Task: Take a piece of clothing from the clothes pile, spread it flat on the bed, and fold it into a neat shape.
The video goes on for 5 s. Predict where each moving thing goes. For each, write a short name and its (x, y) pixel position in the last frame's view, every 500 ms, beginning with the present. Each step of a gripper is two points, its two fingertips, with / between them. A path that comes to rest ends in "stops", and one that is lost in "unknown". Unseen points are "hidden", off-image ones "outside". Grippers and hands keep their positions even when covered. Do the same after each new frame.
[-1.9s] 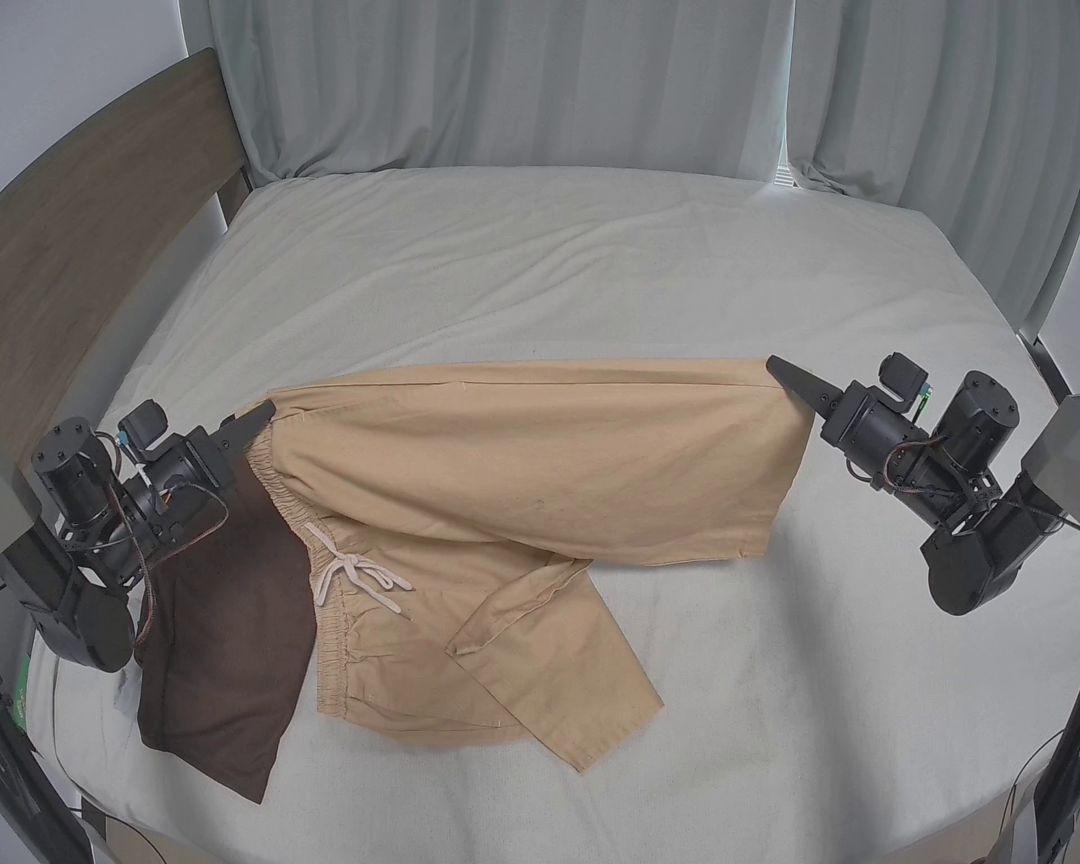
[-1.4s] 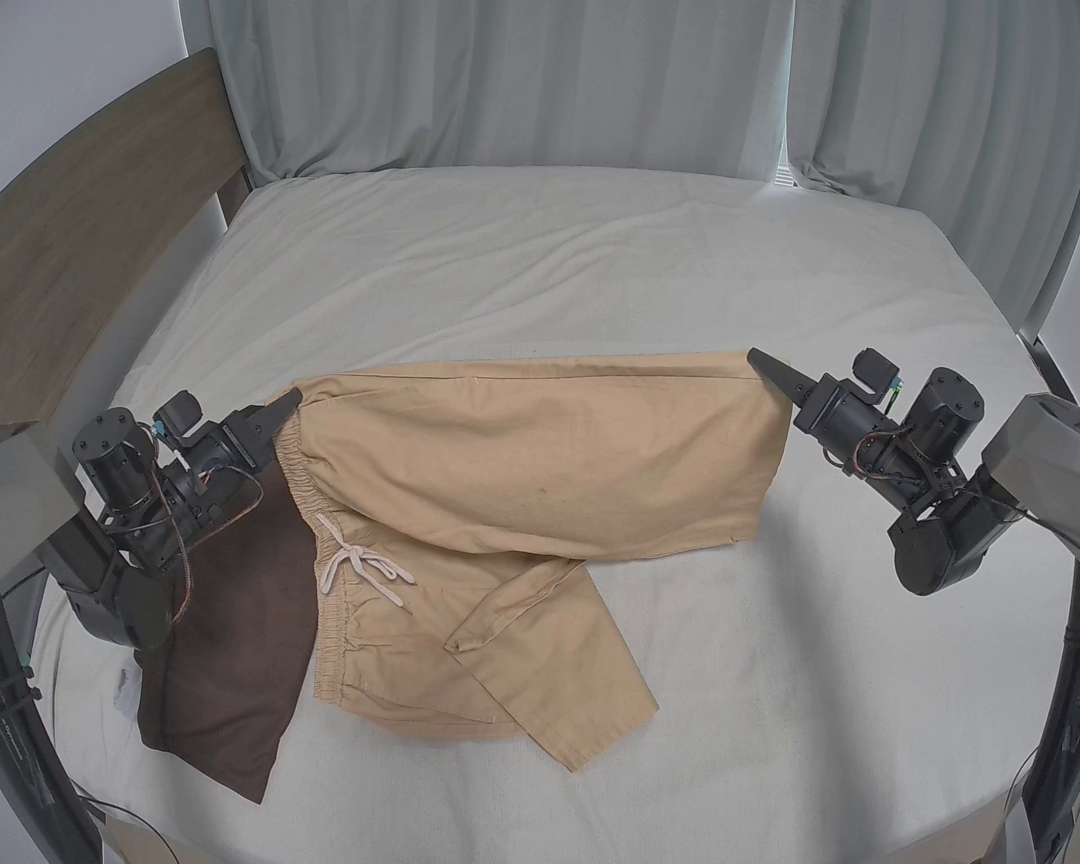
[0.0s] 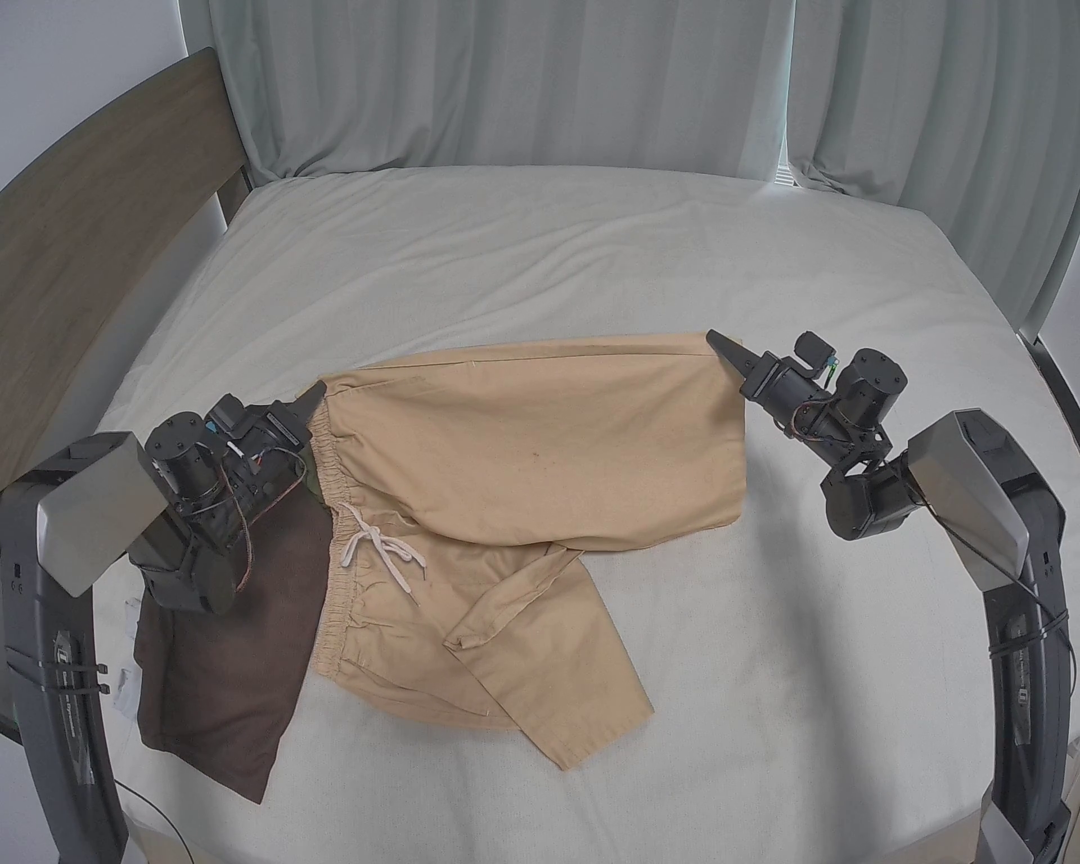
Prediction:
tan drawstring shorts: (513, 508) (508, 511) (508, 511) (501, 526) (496, 539) stops
robot's left gripper: (319, 391)/(321, 389) (322, 391)/(323, 389) (322, 395)/(324, 393) (314, 407)/(338, 373) (312, 420)/(335, 382) (302, 443)/(328, 404) (276, 467)/(302, 427) (261, 503)/(292, 483) (224, 538)/(261, 553) (231, 565)/(263, 585) (231, 581)/(263, 606)
robot's right gripper: (715, 333)/(716, 334) (707, 347)/(708, 347) (703, 346)/(704, 346) (694, 334)/(709, 339) (691, 338)/(721, 347) (687, 383)/(719, 391) (650, 424)/(686, 425) (626, 505)/(668, 492) (601, 573)/(646, 545) (590, 584)/(640, 554) (525, 599)/(578, 563)

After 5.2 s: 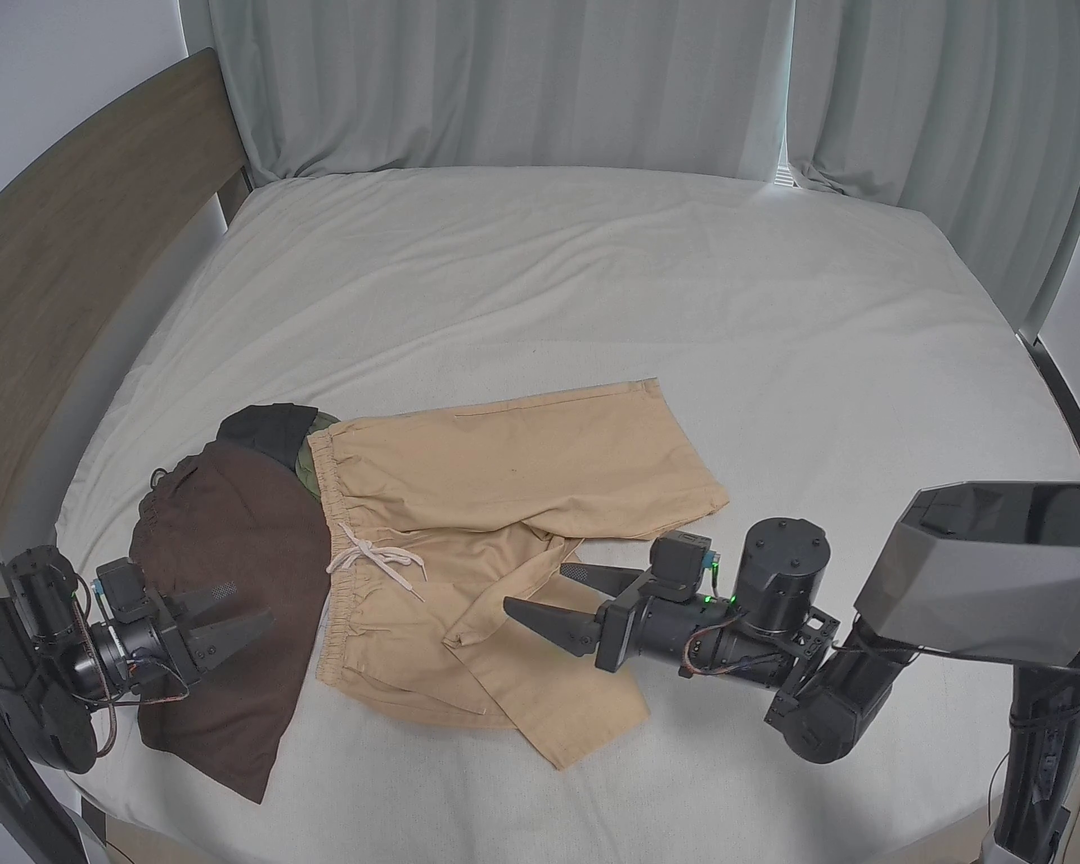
robot's right gripper: (507, 598)/(563, 565) (475, 610)/(531, 587) (471, 637)/(526, 617) (450, 641)/(506, 626) (433, 641)/(488, 631) (430, 624)/(484, 622) (459, 623)/(462, 623) (525, 618)/(528, 619) (633, 577)/(636, 578) (691, 561)/(693, 562) (706, 555)/(709, 555)

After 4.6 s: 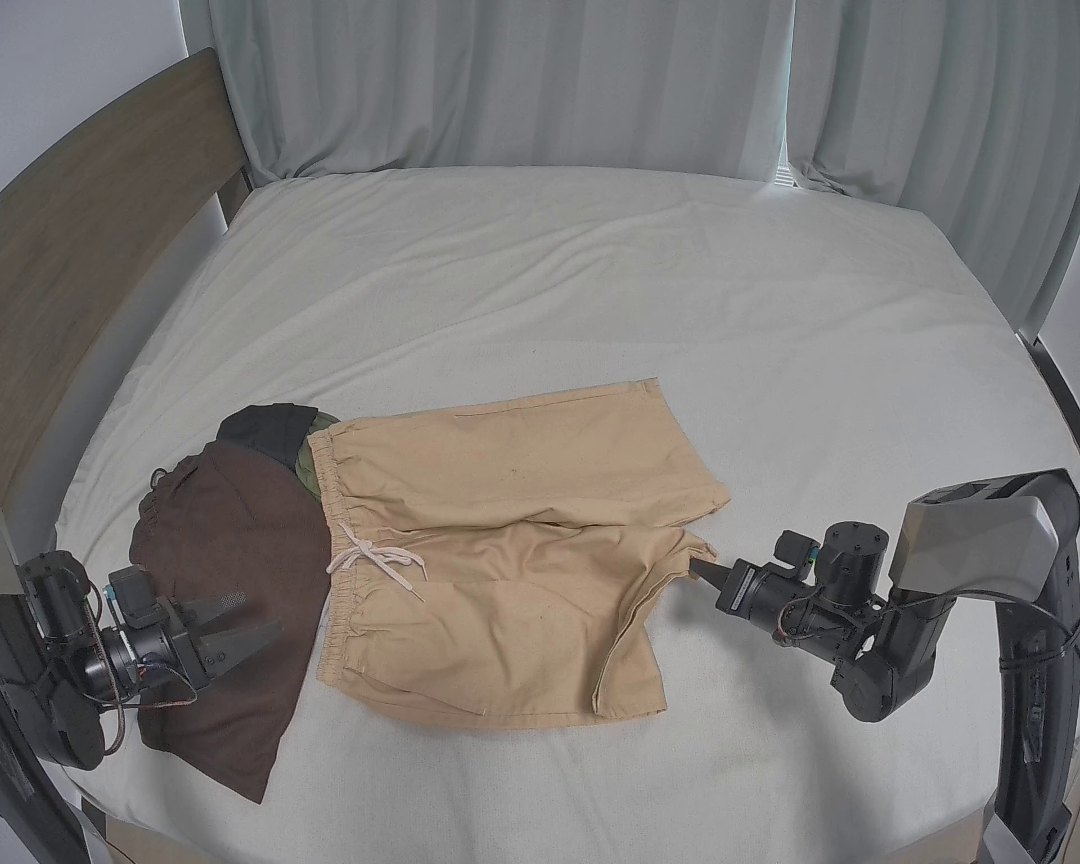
robot's left gripper: (245, 597)/(278, 625) (247, 601)/(280, 629) (249, 603)/(282, 631) (251, 606)/(284, 633) (251, 607)/(284, 635) (252, 611)/(285, 639) (265, 637)/(296, 665) (288, 661)/(319, 681) (299, 668)/(333, 682) (318, 674)/(352, 683) (328, 673)/(364, 684)
robot's right gripper: (693, 559)/(696, 560) (709, 550)/(711, 551) (713, 530)/(715, 530) (706, 519)/(744, 526) (724, 530)/(767, 535) (734, 566)/(768, 556) (740, 585)/(773, 562) (742, 580)/(775, 558) stops

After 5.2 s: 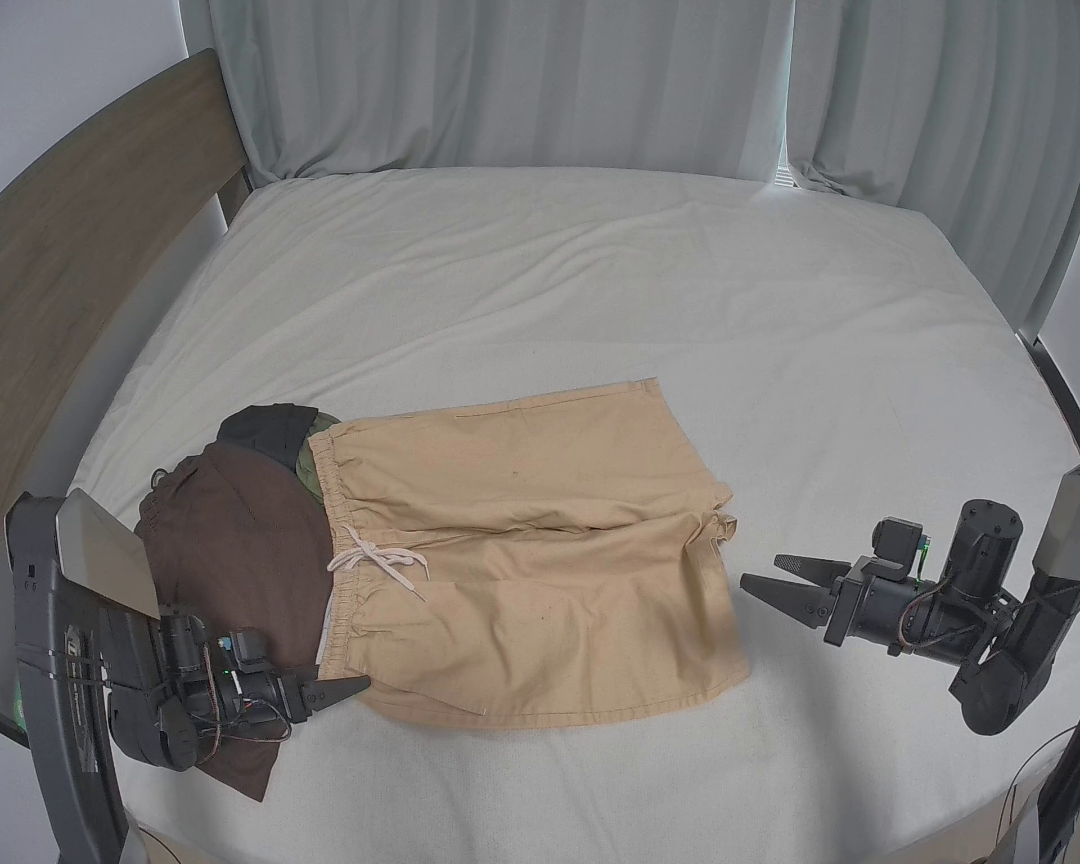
robot's left gripper: (331, 672)/(367, 683) (347, 678)/(350, 678) (348, 682)/(351, 683) (348, 683)/(351, 684) (347, 683)/(350, 683) (347, 684)/(350, 685) (346, 683)/(349, 684) (346, 683)/(348, 683) (345, 682)/(348, 683) (344, 684)/(347, 685) (339, 703)/(342, 704)
robot's right gripper: (744, 577)/(778, 557) (742, 582)/(776, 562) (740, 641)/(777, 613) (739, 668)/(775, 644) (718, 681)/(754, 664) (695, 687)/(731, 673) (698, 689)/(733, 675) (713, 676)/(745, 663) (728, 679)/(734, 677) (732, 680)/(734, 679) (744, 709)/(746, 708)

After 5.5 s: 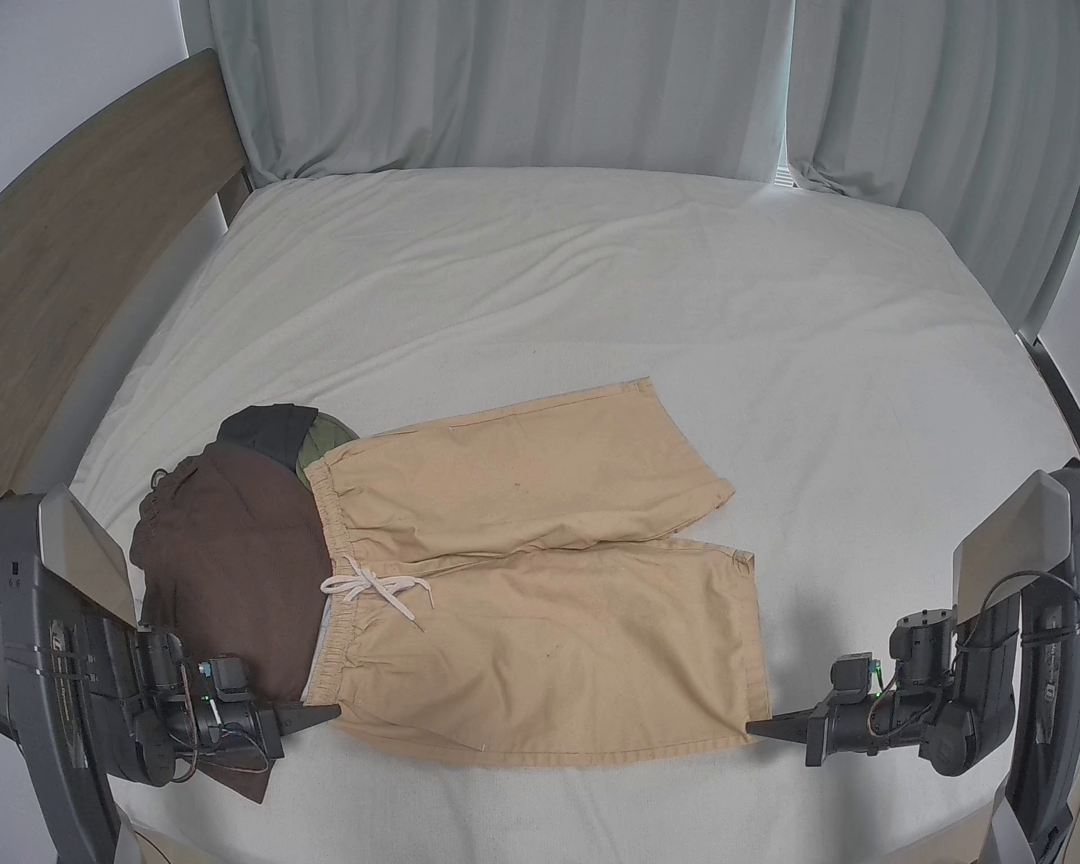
tan drawstring shorts: (533, 582) (533, 600) (532, 607) (532, 607) (531, 602) (528, 591) (526, 578) (525, 565) (521, 550) (520, 535) (521, 515)
robot's left gripper: (337, 711)/(339, 712) (329, 733)/(332, 736) (325, 744)/(327, 747) (329, 739)/(331, 743) (328, 717)/(329, 720) (323, 699)/(325, 702) (316, 665)/(318, 668) (313, 647)/(315, 649) (310, 641)/(312, 644) (303, 625)/(306, 627) (295, 607)/(297, 609)
robot's right gripper: (749, 725)/(751, 723) (756, 743)/(758, 741) (759, 752)/(761, 750) (758, 736)/(759, 734) (758, 692)/(759, 690) (763, 663)/(764, 661) (771, 635)/(772, 633) (776, 599)/(777, 597) (769, 551)/(770, 550) (764, 491)/(765, 491) (756, 439)/(757, 439)

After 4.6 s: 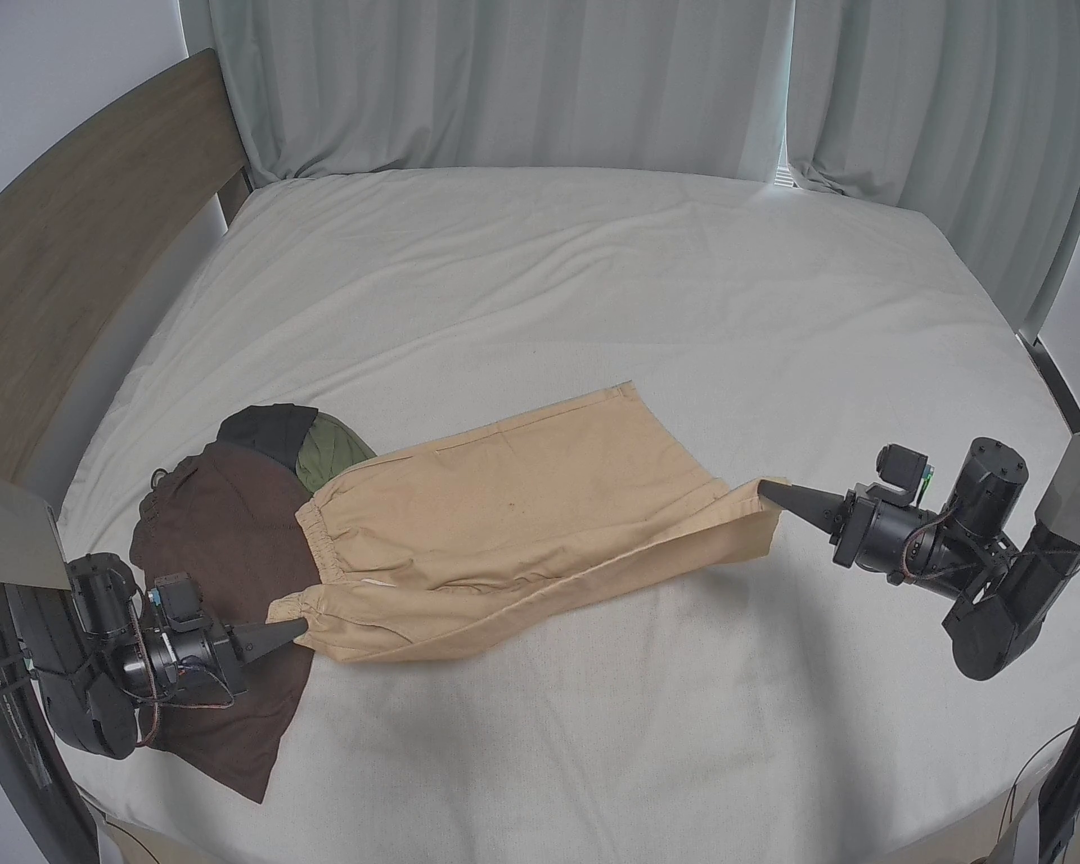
tan drawstring shorts: (520, 532) (521, 511) (524, 507) (523, 504) (522, 502) (520, 501) (516, 503) (512, 504) stops
robot's left gripper: (302, 623)/(305, 625) (291, 599)/(293, 600) (286, 576)/(289, 577) (288, 553)/(291, 553) (301, 545)/(304, 544) (306, 532)/(309, 531) (291, 533)/(320, 522) (275, 526)/(314, 509) (272, 515)/(312, 498) (278, 506)/(322, 498) (276, 496)/(328, 504)
robot's right gripper: (762, 483)/(763, 483) (753, 431)/(754, 431) (737, 400)/(738, 400) (722, 378)/(722, 379) (703, 375)/(704, 376) (687, 377)/(688, 378) (681, 379)/(684, 382) (678, 380)/(697, 397) (671, 425)/(697, 434) (661, 456)/(699, 465) (640, 486)/(692, 494)

